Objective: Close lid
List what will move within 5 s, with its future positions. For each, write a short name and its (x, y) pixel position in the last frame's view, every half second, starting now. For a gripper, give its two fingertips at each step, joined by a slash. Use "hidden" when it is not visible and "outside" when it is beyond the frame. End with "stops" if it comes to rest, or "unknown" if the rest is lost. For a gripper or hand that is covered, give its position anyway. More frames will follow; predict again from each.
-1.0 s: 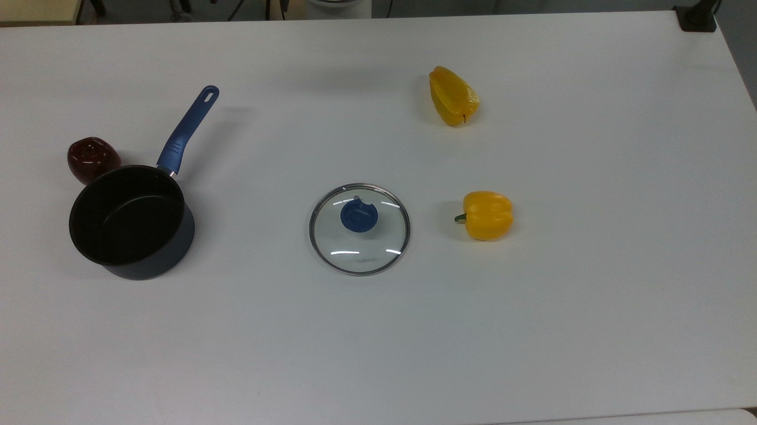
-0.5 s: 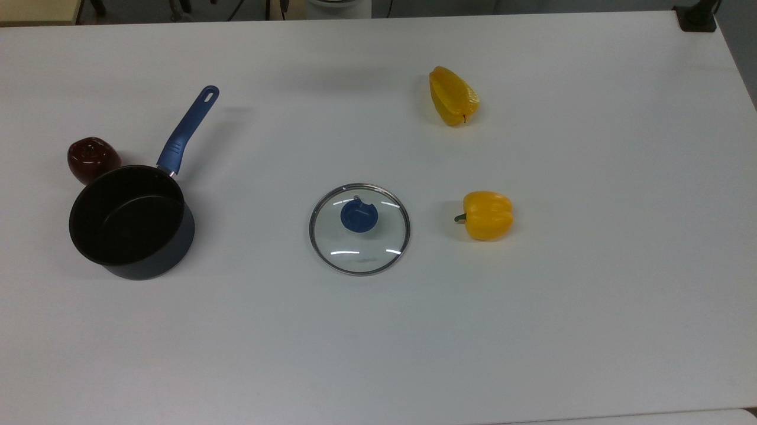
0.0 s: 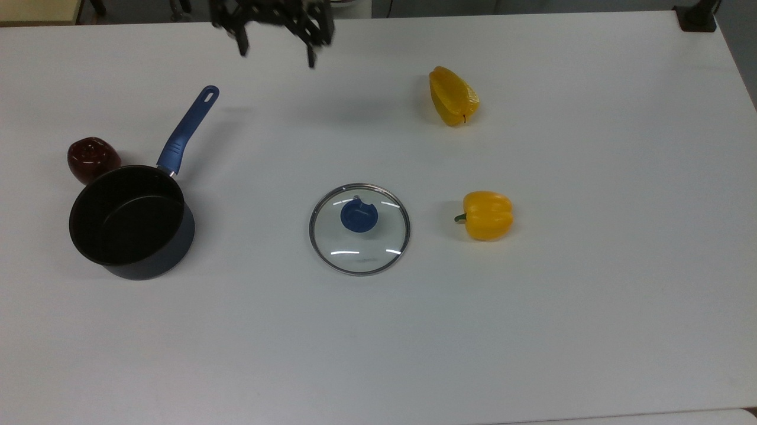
glass lid with blue knob: (360, 228) (360, 228) (360, 228) (361, 229) (355, 226) (279, 203) (173, 187) (125, 201) (118, 211) (123, 214) (125, 212)
black two-finger robot gripper: (244, 56)/(312, 67) (299, 138)/(361, 150) (322, 187)/(380, 199) (337, 212)/(383, 223) (335, 212)/(374, 223) (258, 180)/(296, 199) (149, 158)/(182, 180) (100, 172)/(125, 194) (94, 184)/(116, 205) (98, 187)/(122, 208) (99, 186)/(127, 208)

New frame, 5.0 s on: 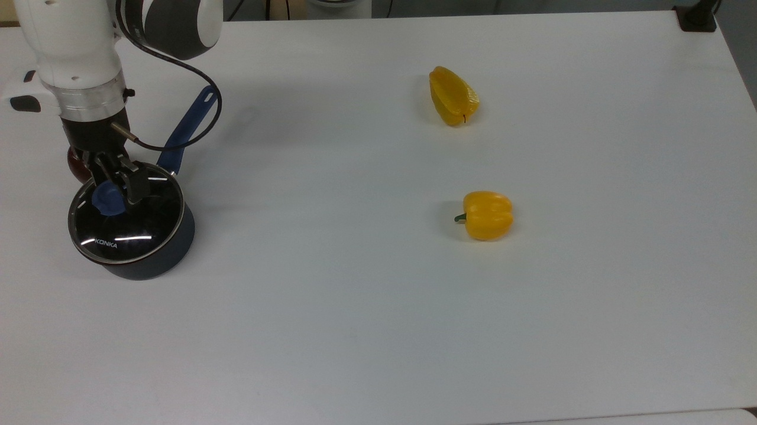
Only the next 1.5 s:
black two-finger robot gripper: (99, 188)/(125, 209) (94, 165)/(143, 197) (192, 123)/(256, 150) (273, 78)/(344, 92)

